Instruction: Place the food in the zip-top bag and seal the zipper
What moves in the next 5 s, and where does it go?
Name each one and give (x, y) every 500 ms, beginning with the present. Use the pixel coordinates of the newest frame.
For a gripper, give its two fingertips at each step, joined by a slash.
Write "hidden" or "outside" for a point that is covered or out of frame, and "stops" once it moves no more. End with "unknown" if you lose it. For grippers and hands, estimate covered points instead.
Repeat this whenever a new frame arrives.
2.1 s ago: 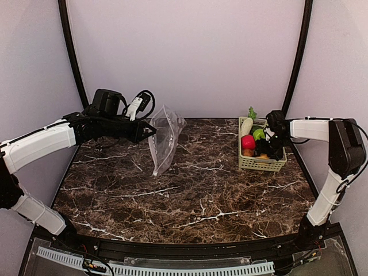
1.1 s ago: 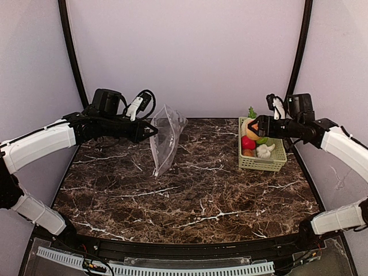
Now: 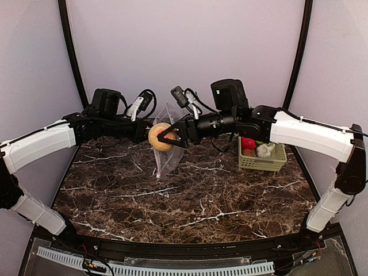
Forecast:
yellow-orange peach: (162, 137) (168, 138) (173, 138) (174, 140) (173, 143) (172, 146) (171, 150) (172, 153) (203, 188) (236, 225) (259, 252)
right gripper: (158, 138)/(163, 133) (160, 138)/(168, 134) (164, 138)/(173, 135) (165, 139)/(175, 136) (163, 141)/(174, 137) (163, 141)/(173, 138) (163, 141)/(170, 139) (162, 143)/(169, 140) (189, 172)/(195, 168) (216, 202)/(223, 198) (240, 228)/(249, 224)

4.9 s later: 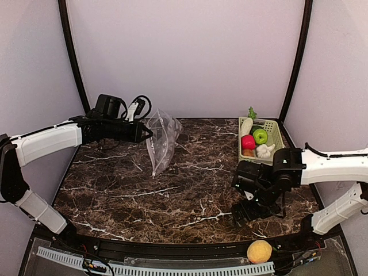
clear zip-top bag: (163, 139) (163, 139) (164, 139) (167, 141) (169, 142) (171, 142) (172, 142) (170, 144) (167, 148) stops
yellow-orange peach: (259, 252) (260, 252) (251, 241) (211, 197) (170, 153) (162, 133) (170, 132) (175, 137) (176, 144) (171, 150) (168, 151)
left gripper: (152, 133)/(152, 135) (153, 133)/(153, 135) (154, 133)/(154, 134) (155, 132)/(155, 133) (156, 131)/(156, 133) (158, 129)/(158, 131) (161, 129)/(161, 130) (163, 130)/(163, 132) (165, 131)/(165, 132) (164, 131)/(164, 133) (162, 133)/(162, 135)
right gripper: (236, 224)/(244, 220) (245, 240)/(261, 235) (241, 242)/(261, 236) (201, 198)/(216, 192) (162, 155)/(171, 148) (153, 134)/(161, 129) (160, 132)/(168, 128) (165, 136)/(174, 132) (167, 139)/(176, 135) (167, 137)/(175, 134) (173, 135)/(178, 133)

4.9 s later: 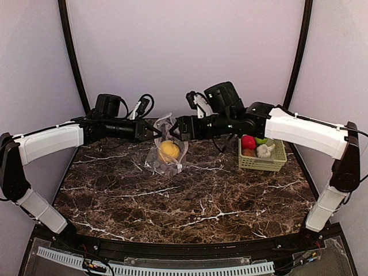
clear zip-top bag: (167, 148) (167, 148) (167, 148) (167, 124) (168, 126) (166, 135) stops
yellow-orange peach: (168, 151) (168, 151) (168, 152) (172, 142) (170, 153) (174, 153) stops
left gripper: (162, 133)/(162, 135) (162, 133)/(162, 135) (162, 133)/(162, 135) (155, 112)/(155, 114) (153, 111)/(153, 113) (154, 120)/(154, 122) stops
right gripper: (170, 132)/(176, 131) (179, 141)/(182, 140) (181, 149)/(183, 148) (181, 125)/(182, 126) (185, 123)/(186, 124) (204, 113)/(209, 113) (235, 121)/(244, 121) (252, 135)/(267, 137) (252, 135)/(269, 137) (253, 136)/(269, 138) (254, 140)/(270, 141)

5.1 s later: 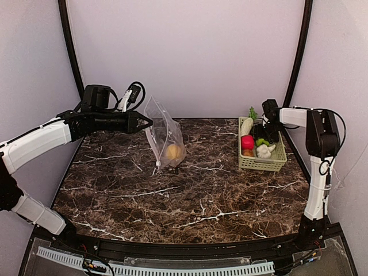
green apple: (262, 142) (261, 136) (246, 112) (179, 114) (167, 122) (166, 126) (167, 131) (170, 142) (173, 152) stops
right gripper: (254, 140)/(270, 142) (253, 134)/(268, 135) (237, 110)/(249, 110) (170, 117)/(178, 111) (158, 125)/(167, 119) (158, 128)/(168, 123) (157, 131)/(170, 126) (155, 132)/(171, 126) (163, 124)/(178, 120) (190, 108)/(201, 106) (240, 122)/(251, 121)

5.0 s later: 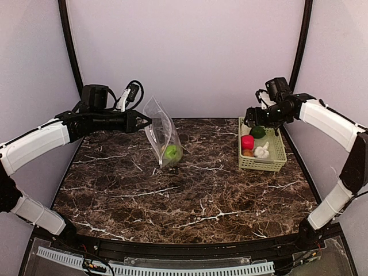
red apple: (247, 143) (247, 143) (249, 142) (252, 142) (254, 141) (255, 141) (256, 137) (251, 124) (202, 113) (167, 122) (157, 124)
right gripper: (244, 122)/(255, 122) (244, 138)/(256, 138) (246, 139)/(258, 139) (247, 140)/(260, 140) (248, 141)/(262, 141) (249, 141)/(262, 141) (249, 136)/(263, 137) (245, 124)/(257, 123) (199, 118)/(205, 111) (166, 128)/(171, 119) (155, 129)/(161, 120)

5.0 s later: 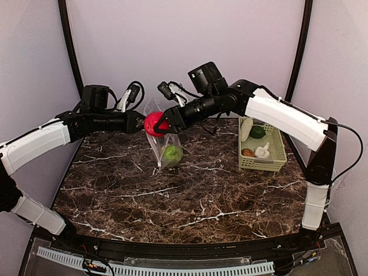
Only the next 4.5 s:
clear zip-top bag: (163, 134) (164, 133) (166, 132) (167, 132) (166, 132) (164, 134) (162, 134) (161, 137) (164, 148) (164, 148)
yellow-orange peach: (168, 154) (168, 153) (167, 153) (167, 152) hidden hidden hidden hidden (176, 167) (174, 158)
green apple: (173, 154) (173, 153) (175, 152) (176, 151) (176, 151) (174, 152) (171, 154) (169, 159) (171, 170) (174, 169)
red apple: (156, 124) (163, 124) (168, 128) (168, 137) (167, 149) (165, 151) (162, 152) (159, 154) (157, 162) (160, 165)
left gripper: (153, 121)/(153, 123) (152, 122)/(152, 123) (152, 122)/(152, 124) (152, 122)/(152, 124) (152, 122)/(152, 124) (152, 122)/(152, 124) (152, 122)/(152, 124) (152, 119)/(152, 121) (151, 120)/(151, 122) (151, 133)/(151, 135)
right gripper: (154, 129)/(160, 120) (159, 129)/(167, 120) (163, 132)/(172, 125) (159, 134)/(173, 128) (157, 133)/(171, 127) (164, 126)/(173, 124) (163, 123)/(168, 123) (159, 121)/(160, 122) (158, 123)/(159, 124) (159, 127)/(160, 128)

